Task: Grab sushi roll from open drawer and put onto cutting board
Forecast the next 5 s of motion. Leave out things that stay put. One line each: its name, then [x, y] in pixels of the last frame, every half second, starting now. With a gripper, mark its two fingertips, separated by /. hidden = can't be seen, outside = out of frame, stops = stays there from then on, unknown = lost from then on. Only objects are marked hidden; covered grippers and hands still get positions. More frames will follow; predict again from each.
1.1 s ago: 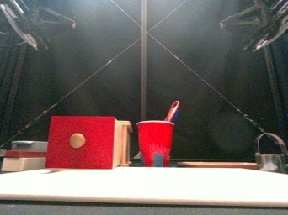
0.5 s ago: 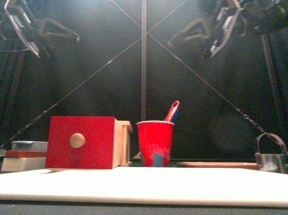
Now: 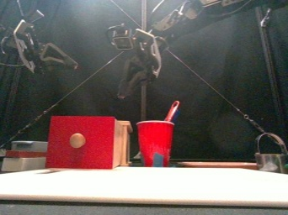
toy sushi roll: hidden hidden hidden hidden hidden hidden hidden [94, 114] [114, 107] [154, 114] [174, 129]
left gripper: [76, 66]/[76, 68] [76, 71]/[75, 73] [75, 76]/[74, 78] [75, 78]/[74, 80] [74, 79]/[73, 81] [74, 80]/[73, 82] [74, 80]/[73, 82] [74, 80]/[73, 82] [75, 79]/[74, 80] stops
right gripper: [120, 97]/[122, 97] [99, 111]/[102, 112] [90, 122]/[93, 122] [89, 131]/[90, 130] [92, 140]/[91, 138] [93, 145]/[92, 144] [94, 141]/[93, 140] [91, 116]/[94, 114] [111, 101]/[120, 101] [144, 106]/[164, 108] [162, 119]/[191, 122]

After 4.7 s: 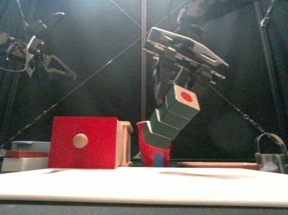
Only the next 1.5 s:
toy sushi roll: [171, 117] [177, 138] [185, 160] [185, 160]
right gripper: [158, 108]/[182, 110] [164, 127]/[198, 131] [157, 131]/[206, 145] [162, 90]/[180, 110]

